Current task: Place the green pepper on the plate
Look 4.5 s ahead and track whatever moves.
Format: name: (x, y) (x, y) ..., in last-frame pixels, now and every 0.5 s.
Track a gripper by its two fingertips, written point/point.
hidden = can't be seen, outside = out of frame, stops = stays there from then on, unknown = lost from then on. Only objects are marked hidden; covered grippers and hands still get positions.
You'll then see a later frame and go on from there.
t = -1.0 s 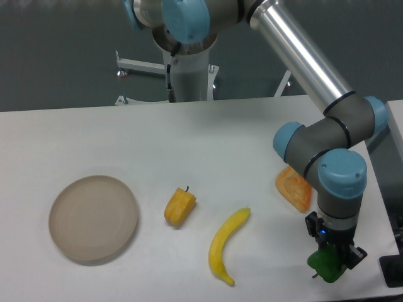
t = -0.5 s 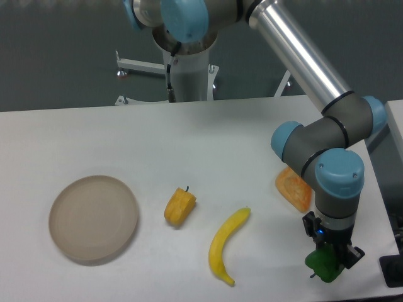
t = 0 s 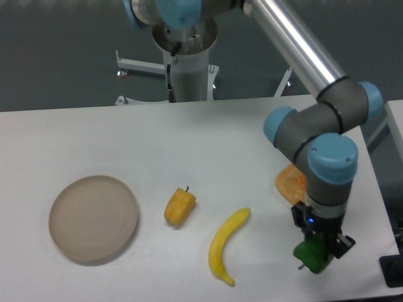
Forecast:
green bell pepper: (313, 254) (254, 229) (164, 208) (121, 211) (104, 213) (96, 220) (95, 221) (96, 221) stops
gripper: (327, 254)/(315, 245) (266, 227)/(254, 220) (175, 205)/(163, 198) (123, 210)/(111, 205) (112, 212)/(100, 207) (105, 219)/(95, 213) (104, 222)/(94, 215) (108, 223)/(89, 210) (134, 223)/(104, 205) (195, 226)/(164, 208)

